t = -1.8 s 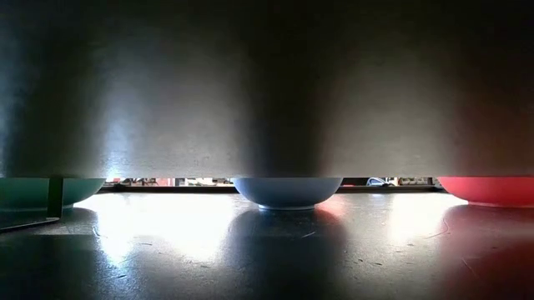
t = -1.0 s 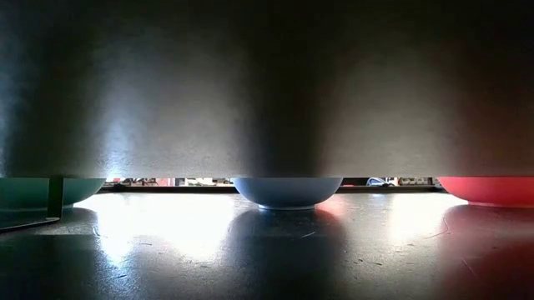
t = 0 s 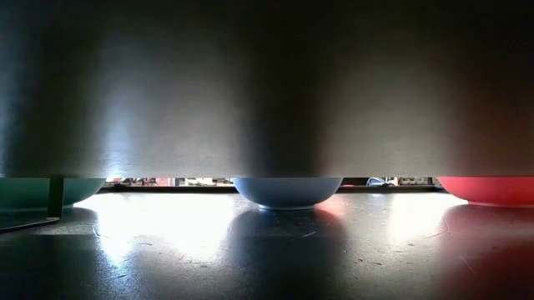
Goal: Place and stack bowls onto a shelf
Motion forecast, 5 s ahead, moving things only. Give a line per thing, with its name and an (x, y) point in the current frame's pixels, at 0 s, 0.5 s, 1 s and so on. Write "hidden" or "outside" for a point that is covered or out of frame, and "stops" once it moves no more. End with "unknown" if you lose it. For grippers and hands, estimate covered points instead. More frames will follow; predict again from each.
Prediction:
green bowl: (37, 186) (37, 186) (37, 186) (37, 186) (38, 186) (46, 185) (53, 185) (58, 184) stops

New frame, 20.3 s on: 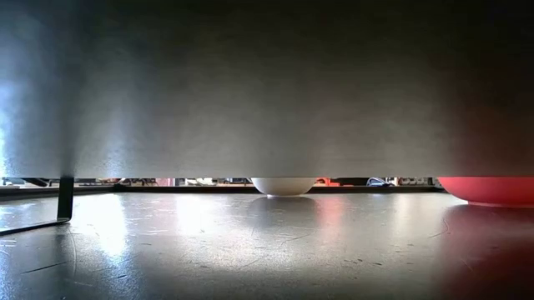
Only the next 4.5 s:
white bowl: (284, 182) (284, 182) (284, 182) (284, 182) (284, 182) (284, 182) (284, 182) (284, 182) (280, 180) (270, 177)

